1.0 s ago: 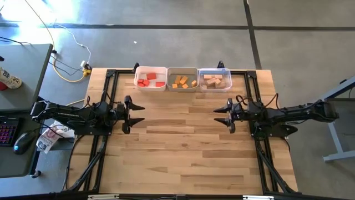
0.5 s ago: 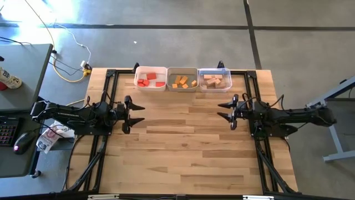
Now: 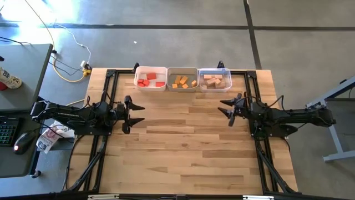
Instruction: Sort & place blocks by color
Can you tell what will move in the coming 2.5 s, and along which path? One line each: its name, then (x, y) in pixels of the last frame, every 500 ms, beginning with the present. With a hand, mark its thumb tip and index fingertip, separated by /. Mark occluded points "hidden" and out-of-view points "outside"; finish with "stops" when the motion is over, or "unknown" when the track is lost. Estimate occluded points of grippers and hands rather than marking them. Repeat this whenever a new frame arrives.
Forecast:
human hand: outside outside outside outside (4, 151)/(15, 142) (11, 144)/(23, 136)

